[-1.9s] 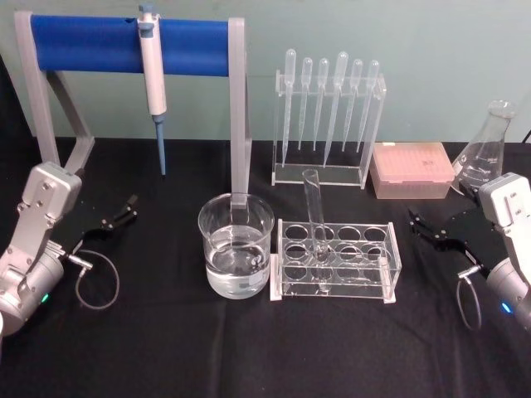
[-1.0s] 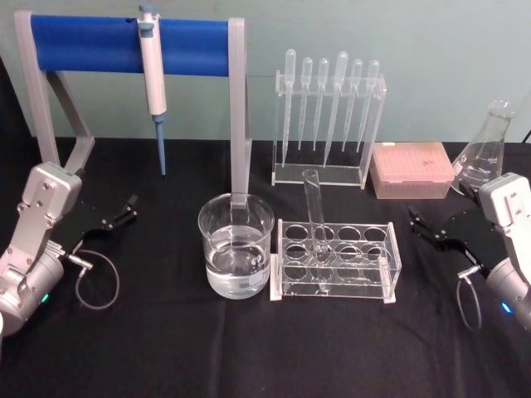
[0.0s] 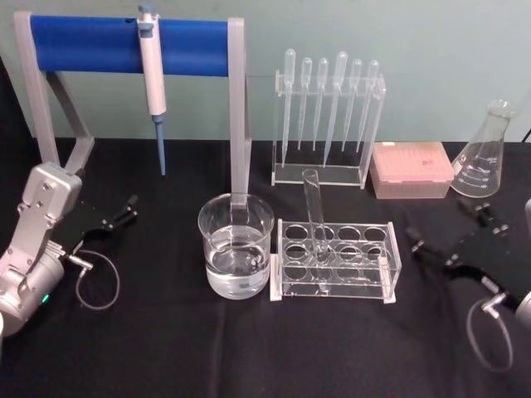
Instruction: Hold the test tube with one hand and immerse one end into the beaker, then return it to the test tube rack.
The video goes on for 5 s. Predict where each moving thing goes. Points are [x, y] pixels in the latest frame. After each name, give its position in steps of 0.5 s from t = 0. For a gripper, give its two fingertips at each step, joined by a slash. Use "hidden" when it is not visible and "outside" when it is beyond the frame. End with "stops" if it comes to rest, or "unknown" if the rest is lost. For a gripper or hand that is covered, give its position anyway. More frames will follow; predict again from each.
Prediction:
clear glass test tube: [317, 232] [317, 232] [317, 232] [317, 232] [322, 221] [334, 194] [339, 185] stops
robot's right gripper: [411, 237]/[458, 207] [317, 260]/[354, 219] [290, 227]/[328, 190] [292, 219]/[323, 193] [303, 212]/[315, 202] [319, 180]/[330, 173] [326, 162]/[337, 155] stops

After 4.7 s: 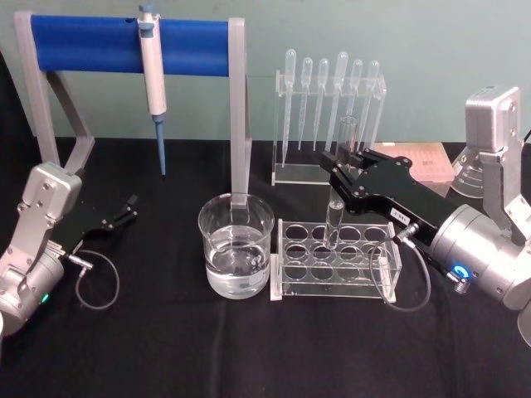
clear glass test tube: [339, 182] [339, 182] [339, 182] [339, 182] [336, 179] [332, 175] [302, 161] [249, 159] [233, 188] [236, 201] [239, 214]
robot's right gripper: [326, 162]/[337, 155] [326, 162]/[337, 155] [326, 162]/[337, 155] [326, 162]/[337, 155] [326, 162]/[337, 155] [326, 162]/[337, 155] [294, 133]/[305, 126] [223, 131]/[234, 123] [215, 191]/[225, 182] [222, 204]/[233, 195] [226, 202]/[236, 194]

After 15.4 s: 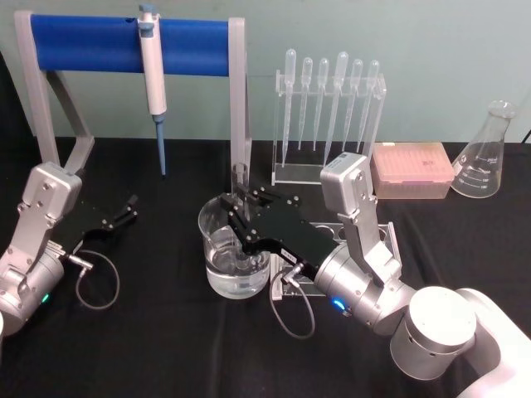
clear glass test tube: [241, 219] [241, 200] [252, 134] [319, 161] [339, 187] [337, 197] [331, 204] [327, 214] [319, 224] [314, 232] [314, 235]
robot's right gripper: [226, 202]/[236, 194] [226, 181]/[237, 173] [237, 113]/[249, 104] [309, 140]/[321, 131] [328, 171]/[339, 163] [321, 179]/[333, 171] [318, 185]/[329, 178] [313, 196]/[324, 189] [303, 203]/[314, 196] [294, 211]/[304, 203] [309, 219]/[338, 200]

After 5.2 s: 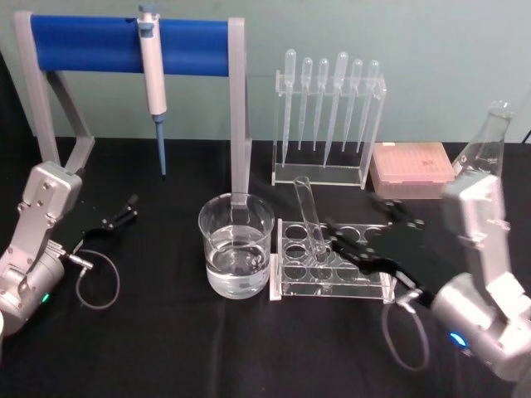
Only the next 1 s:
robot's right gripper: [329, 227]/[369, 203] [418, 213]/[472, 199] [418, 226]/[471, 214]

